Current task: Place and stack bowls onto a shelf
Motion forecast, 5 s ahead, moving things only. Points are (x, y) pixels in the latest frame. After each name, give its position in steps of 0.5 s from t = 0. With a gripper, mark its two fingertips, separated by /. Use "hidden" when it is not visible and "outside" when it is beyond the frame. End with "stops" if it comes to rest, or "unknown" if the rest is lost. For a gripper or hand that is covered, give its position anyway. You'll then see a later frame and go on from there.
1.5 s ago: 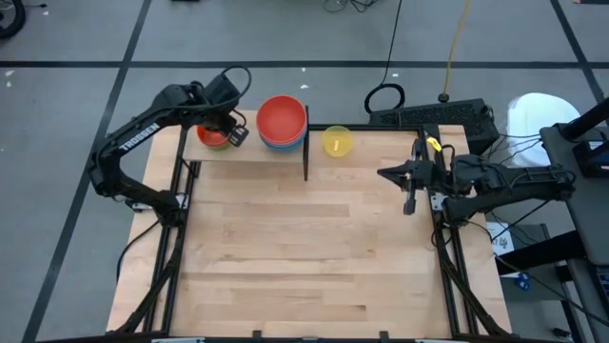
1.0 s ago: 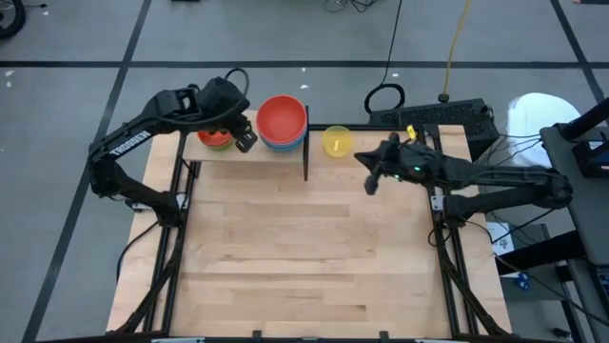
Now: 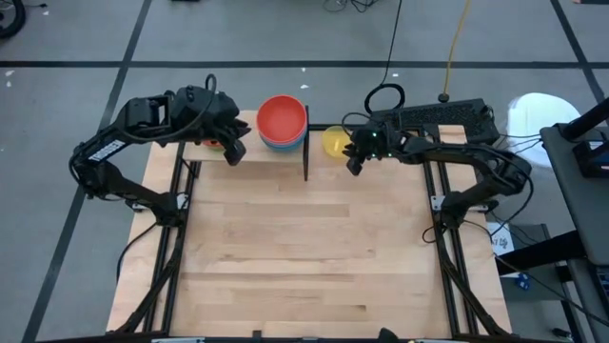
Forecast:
translucent yellow bowl: (337, 141) (336, 140) (335, 140) (335, 139) (334, 140) (334, 140) (334, 140) (335, 140) (335, 139) (334, 140) (331, 161)
robot's right gripper: (342, 150)/(344, 146) (342, 156)/(343, 152) (342, 155)/(343, 151) (339, 149)/(340, 144) (340, 151)/(341, 146) (338, 147)/(339, 143) (336, 151)/(336, 146) (336, 151)/(337, 146) (332, 148)/(333, 143) (330, 152)/(330, 152) (333, 165)/(333, 165)

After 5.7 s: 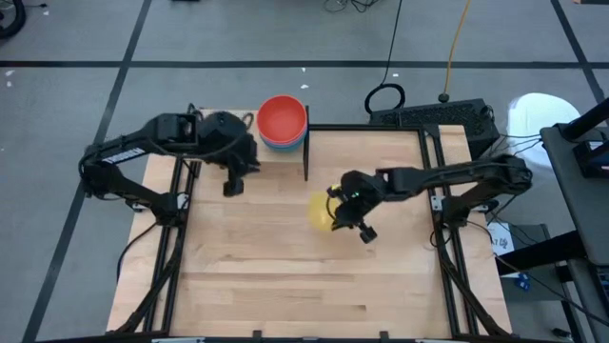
translucent yellow bowl: (324, 211) (319, 227) (319, 234) (320, 235) (319, 238) (320, 239) (321, 240) (321, 239) (320, 235) (318, 232) (320, 229)
robot's left gripper: (259, 164)/(259, 169) (294, 212)/(291, 217) (302, 230)/(298, 234) (305, 226)/(301, 230) (307, 225)/(303, 229) (305, 231)/(301, 235) (306, 237)/(302, 241) (303, 240)/(303, 240) (305, 238)/(305, 238) (298, 241)/(298, 241) (296, 244)/(296, 244)
robot's right gripper: (331, 228)/(331, 228) (328, 246)/(328, 246) (329, 251)/(329, 251) (331, 254)/(331, 254) (331, 254)/(331, 254) (331, 254)/(331, 254) (332, 254)/(332, 254) (333, 254)/(333, 254) (329, 253)/(326, 250) (324, 246)/(319, 239) (323, 237)/(317, 229)

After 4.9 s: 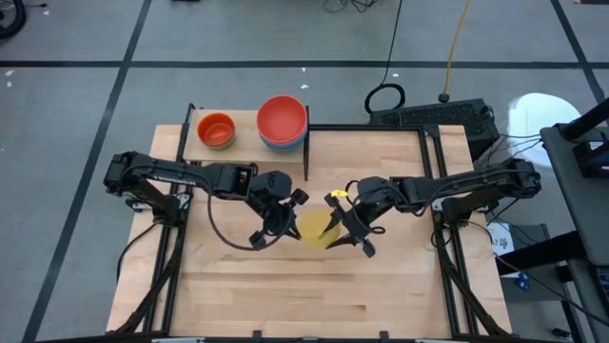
translucent yellow bowl: (320, 229) (320, 232) (317, 233) (305, 242) (298, 239) (276, 182) (227, 136) (208, 123) (210, 120) (213, 125) (214, 127)
robot's left gripper: (296, 244)/(296, 244) (297, 247)/(297, 247) (296, 250)/(296, 250) (293, 250)/(293, 250) (282, 251)/(282, 251) (268, 204)/(268, 204) (232, 157)/(232, 157) (212, 140)/(212, 140) (215, 139)/(215, 139) stops
robot's right gripper: (322, 238)/(317, 229) (321, 237)/(315, 226) (320, 236)/(312, 221) (320, 237)/(312, 222) (320, 234)/(312, 219) (324, 224)/(317, 208) (325, 219)/(319, 202) stops

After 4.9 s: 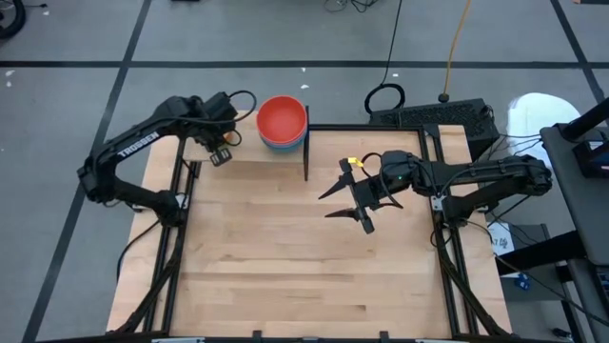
robot's left gripper: (217, 139)/(218, 142) (214, 129)/(217, 133) (197, 132)/(198, 135) (170, 141)/(170, 141) (135, 152)/(135, 153) (103, 166)/(103, 166) (85, 186)/(85, 187) (82, 204)/(82, 205) (88, 212)/(88, 213) (95, 217)/(95, 217) (137, 204)/(137, 204)
robot's right gripper: (324, 215)/(319, 198) (324, 208)/(320, 191) (355, 195)/(352, 184) (389, 168)/(389, 167) (422, 165)/(422, 165) (430, 170)/(430, 170) (409, 178)/(409, 178) (395, 184)/(395, 184) (392, 186)/(392, 186) (383, 194)/(383, 194) (381, 196)/(381, 196)

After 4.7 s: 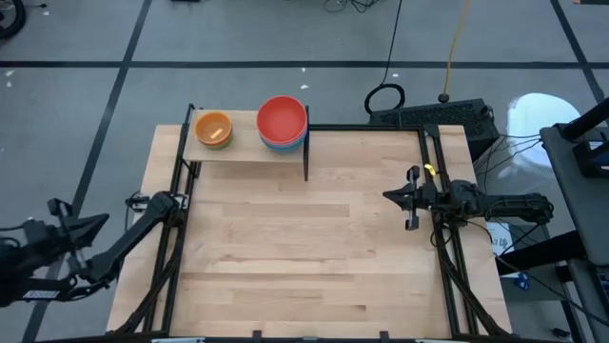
robot's left gripper: (107, 214)/(108, 214) (155, 196)/(155, 197) (193, 177)/(193, 178) (214, 170)/(214, 170) (226, 181)/(226, 181) (231, 204)/(231, 204) (228, 221)/(228, 221) stops

